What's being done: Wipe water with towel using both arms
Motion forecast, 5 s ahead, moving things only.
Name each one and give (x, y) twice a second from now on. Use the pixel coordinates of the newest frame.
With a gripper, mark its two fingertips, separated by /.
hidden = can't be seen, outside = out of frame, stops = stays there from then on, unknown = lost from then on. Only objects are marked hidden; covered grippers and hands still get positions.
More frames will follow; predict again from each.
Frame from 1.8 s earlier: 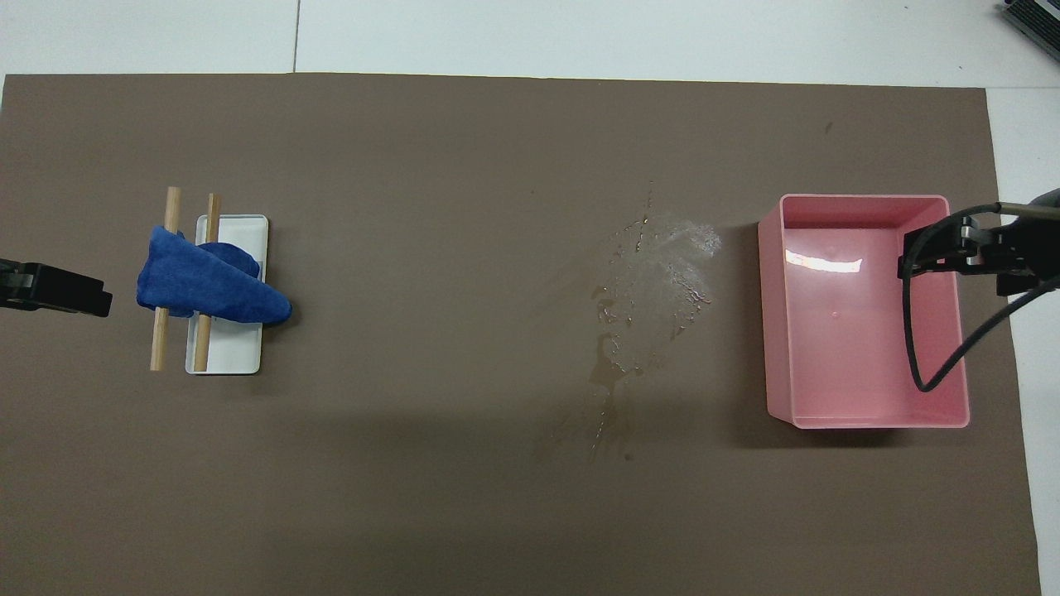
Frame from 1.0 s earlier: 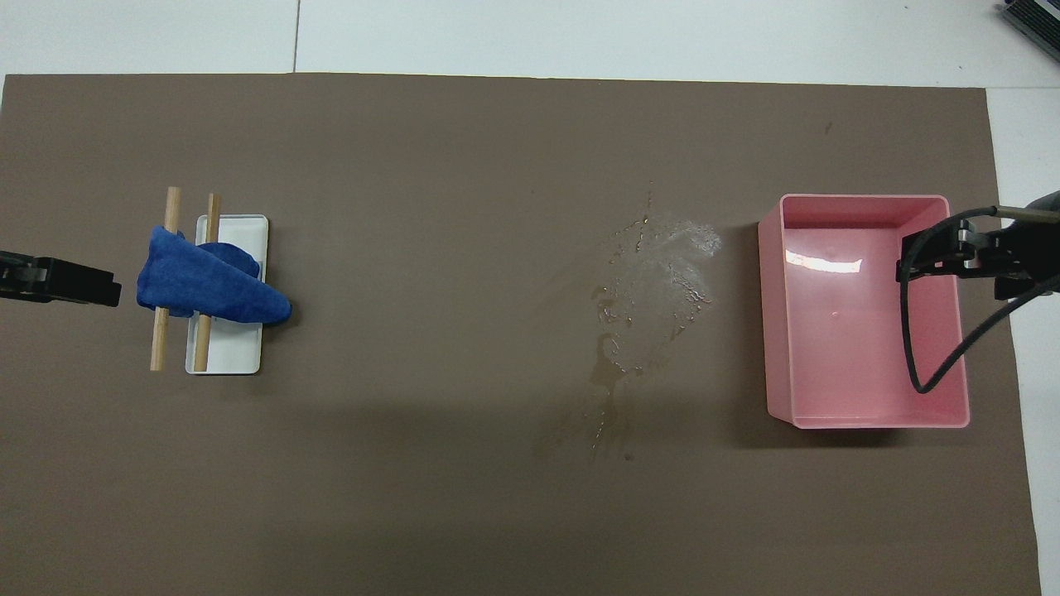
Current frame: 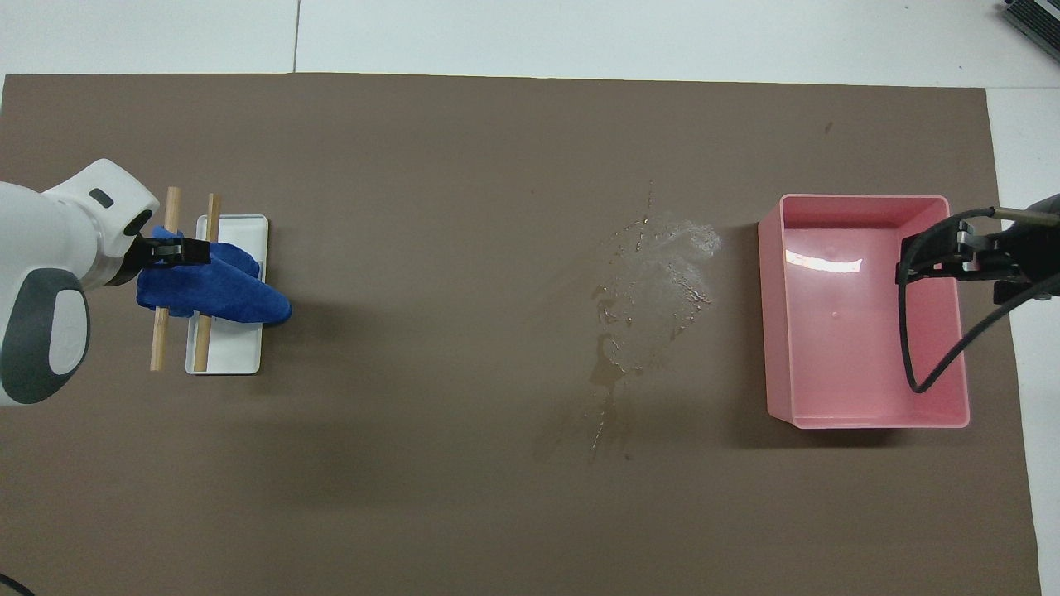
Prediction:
blue towel: (207, 281) (207, 281) (210, 280) (210, 275) (190, 273) (187, 287) (248, 289) (304, 274) (371, 259) (411, 257) (468, 271)
robot's left gripper: (196, 258)/(123, 262) (199, 263)/(133, 266) (187, 264)/(147, 266) (173, 261)/(149, 262) (145, 257)/(134, 258) (133, 264)/(121, 268) (192, 264)/(184, 272) (245, 246)/(240, 257) (305, 234)/(302, 248) (401, 228)/(398, 241) (425, 246)/(421, 259)
robot's right gripper: (994, 293)/(901, 275) (992, 298)/(899, 280) (990, 298)/(898, 279) (989, 300)/(897, 281) (987, 305)/(895, 286) (986, 306)/(894, 287) (983, 307)/(892, 285) (925, 313)/(842, 282) (804, 308)/(734, 259) (663, 333)/(612, 250) (539, 344)/(511, 249)

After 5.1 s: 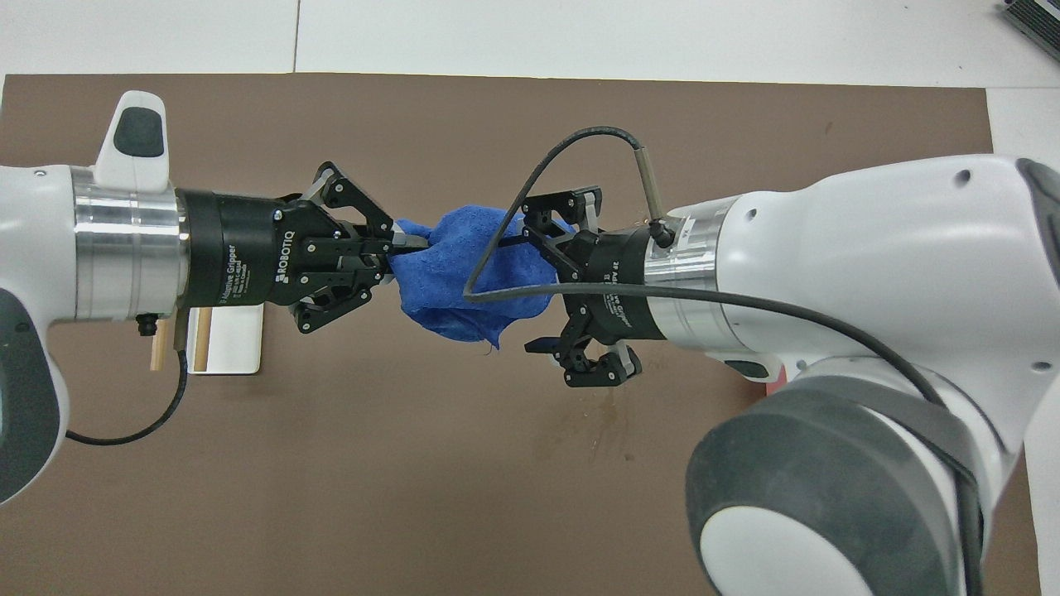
blue towel: (477, 273) (461, 305) (448, 293) (439, 294) (440, 297) (496, 359) (573, 429) (614, 468) (597, 472) (592, 452) (595, 424)
robot's left gripper: (425, 247)/(420, 260) (422, 284)/(416, 295) (418, 259)/(413, 271) (421, 257)/(416, 270) (428, 244)/(410, 285) (392, 232)/(343, 301) (297, 233)/(233, 281) (220, 270)/(138, 289) (184, 276)/(98, 277) (147, 274)/(55, 274) (150, 277)/(59, 276)
robot's right gripper: (530, 342)/(505, 247) (487, 314)/(476, 216) (465, 341)/(449, 247) (451, 321)/(444, 281) (462, 310)/(460, 295) (506, 354)/(502, 341) (607, 447)/(600, 436) (627, 473)/(619, 466) (609, 474)/(601, 467) (598, 452)/(590, 445) (601, 414)/(594, 407)

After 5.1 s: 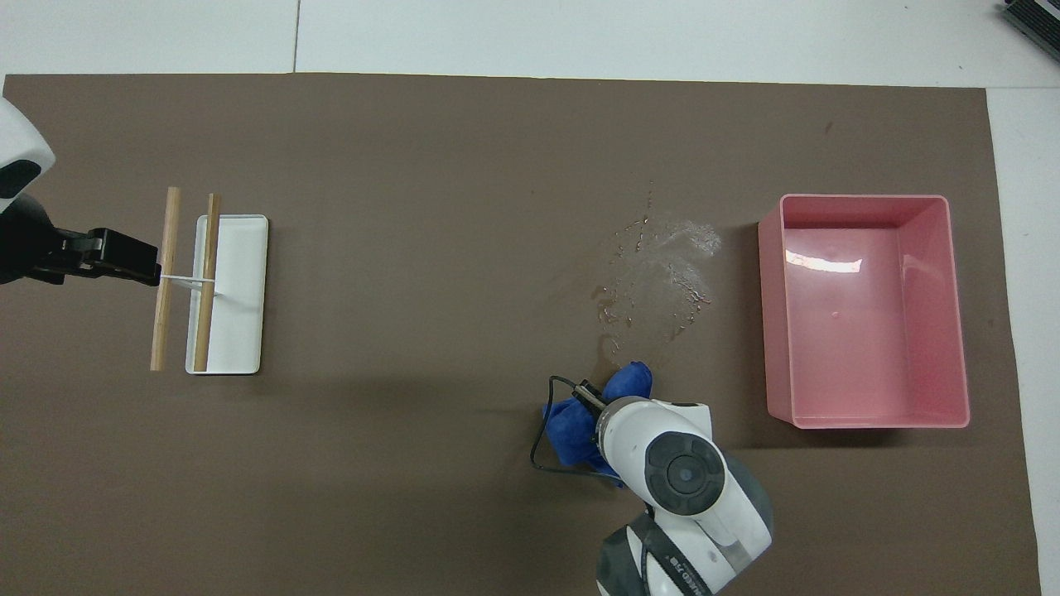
blue towel: (596, 419) (619, 384) (629, 301) (671, 276) (743, 292) (836, 307) (864, 311) (841, 311) stops
robot's right gripper: (605, 404)/(599, 398) (627, 345)/(621, 339) (633, 288)/(627, 282) (646, 241)/(639, 235) (741, 268)/(731, 261) (870, 286)/(859, 282) (873, 289)/(864, 286) (880, 292)/(833, 279) (923, 281)/(847, 265) (1008, 279)/(915, 261) (1037, 291)/(940, 276)

